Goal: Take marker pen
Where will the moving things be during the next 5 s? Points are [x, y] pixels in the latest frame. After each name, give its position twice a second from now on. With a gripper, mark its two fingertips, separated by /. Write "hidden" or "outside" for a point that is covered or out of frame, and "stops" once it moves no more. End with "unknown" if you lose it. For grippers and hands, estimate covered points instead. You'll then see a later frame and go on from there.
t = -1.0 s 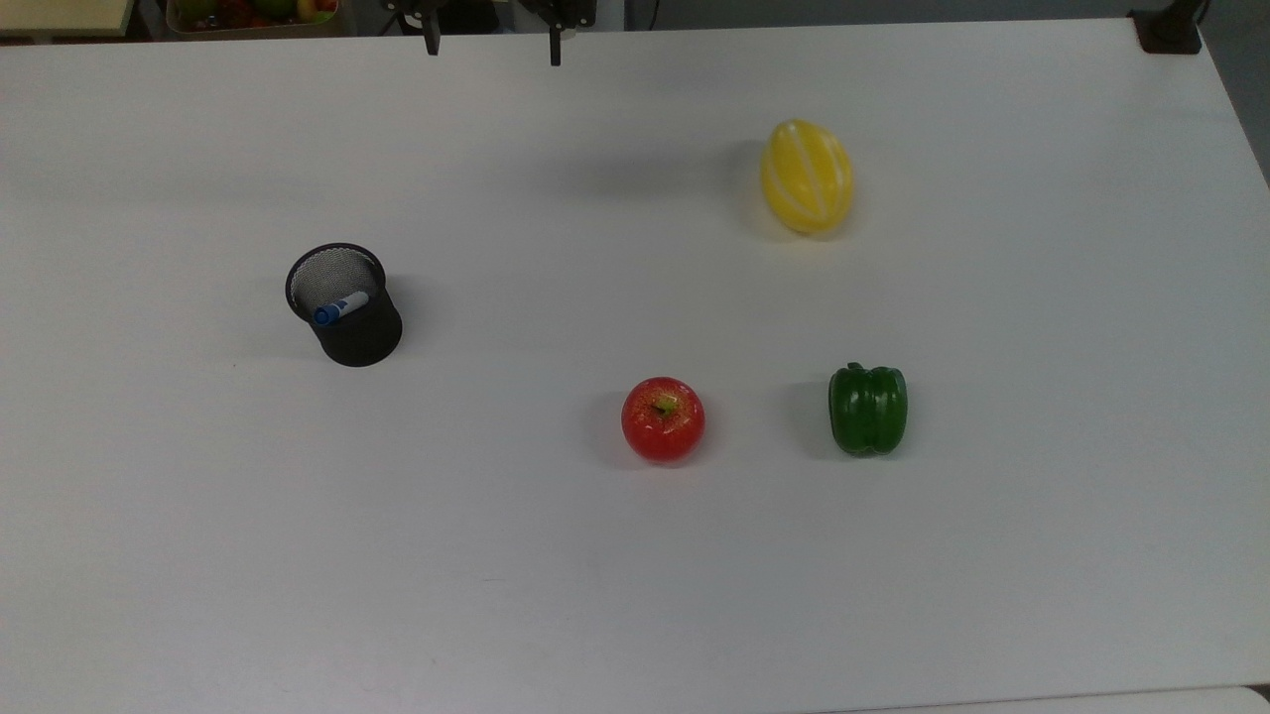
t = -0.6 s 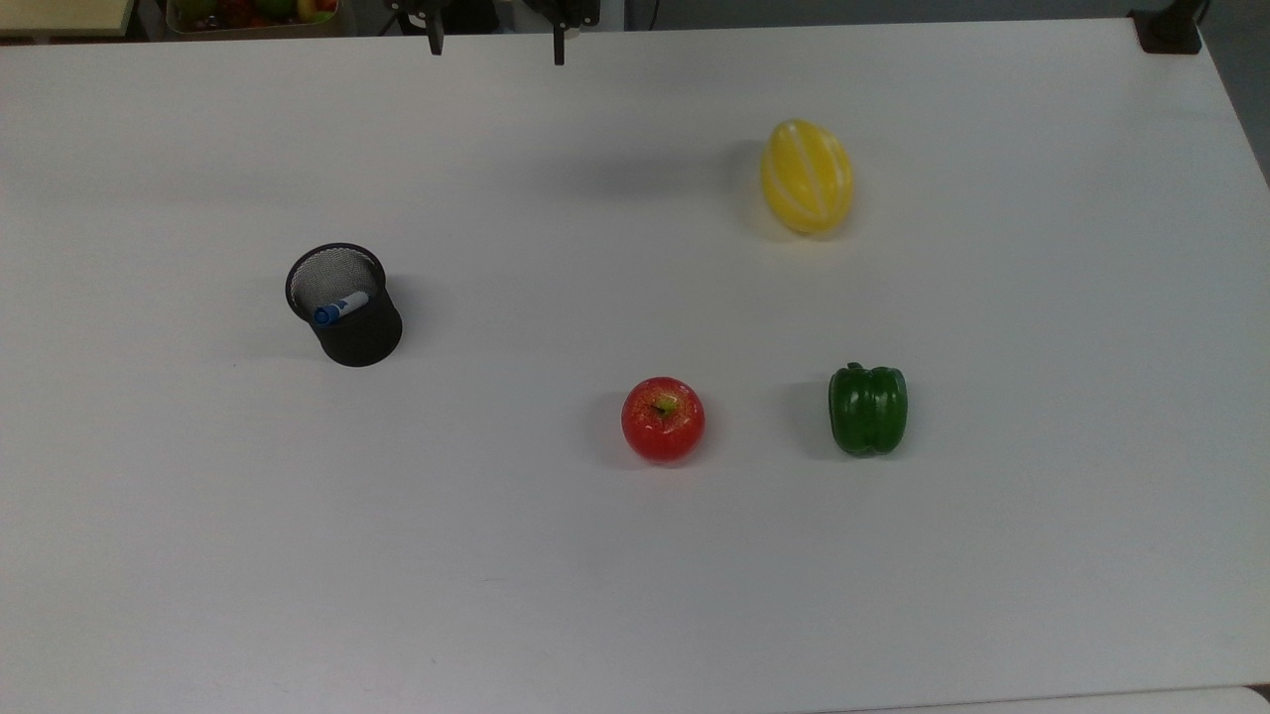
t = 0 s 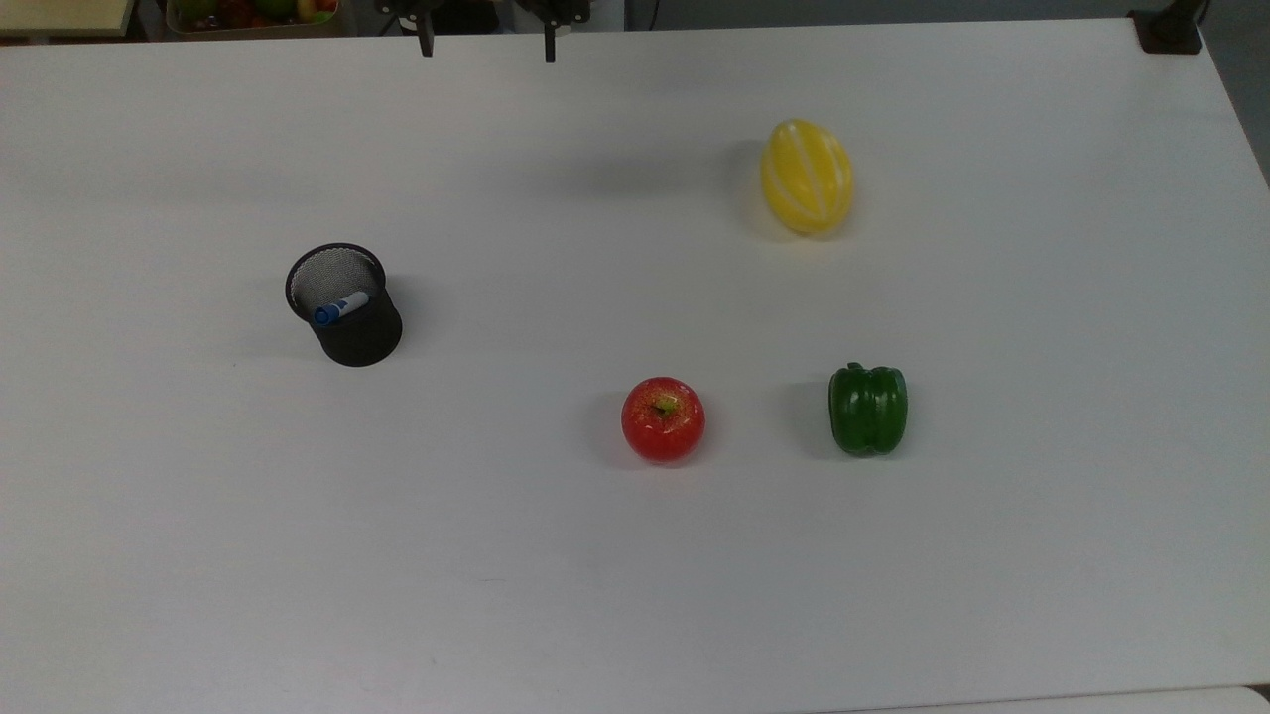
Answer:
white marker with blue cap: [343, 307] [343, 307] [343, 307] [343, 307] [343, 307] [343, 307] [342, 307] [340, 308] [334, 308] [320, 291] [282, 242]
gripper: [431, 50]/[542, 55] [345, 53]/[455, 58] [278, 114]/[386, 121] [265, 190]/[370, 198] [257, 262]/[357, 272] [273, 305]/[359, 313] [294, 314]/[342, 318] [303, 318]/[338, 320] [313, 319]/[331, 321] [300, 308]/[318, 309] [253, 238]/[274, 241]

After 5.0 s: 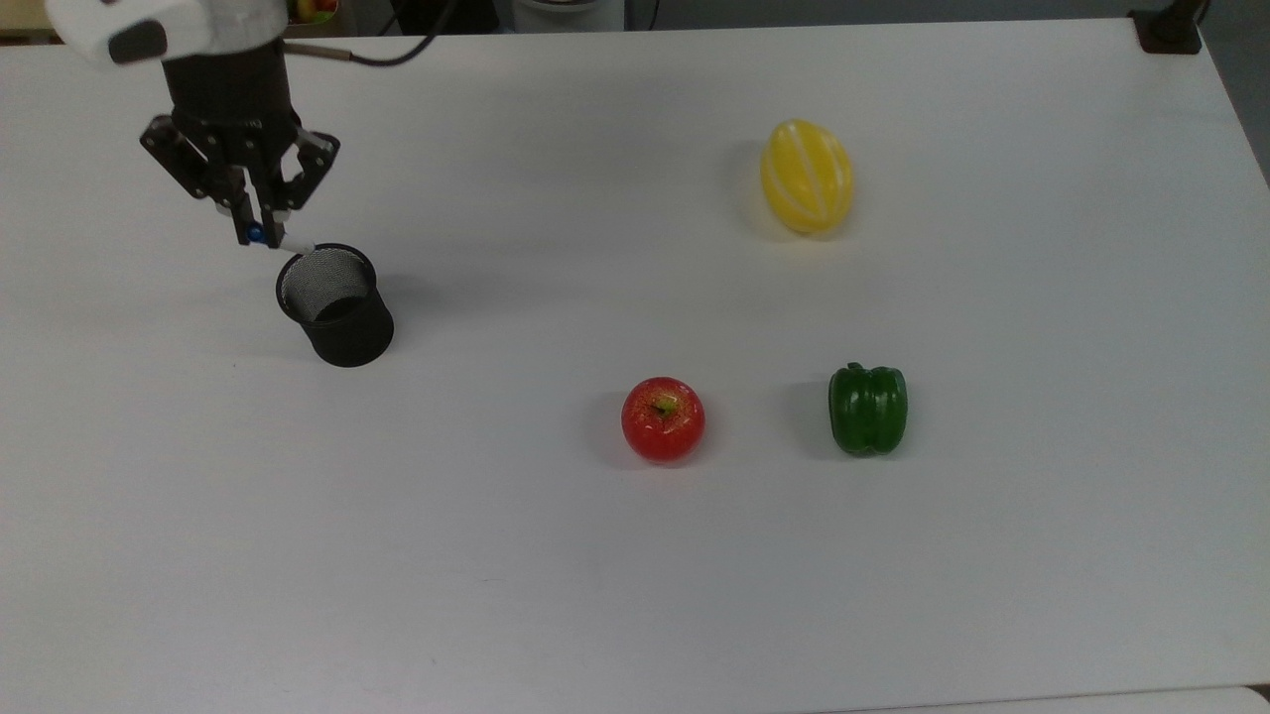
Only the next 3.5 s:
white marker with blue cap: [282, 242] [334, 209] [529, 165] [602, 144] [610, 160] [616, 210] [624, 245] [621, 266]
gripper: [253, 239]/[274, 241] [296, 205]/[318, 208] [527, 188]/[547, 189] [596, 164]/[615, 163] [604, 181]/[622, 180] [610, 233]/[627, 232] [620, 251]/[639, 250] [582, 248]/[662, 247]

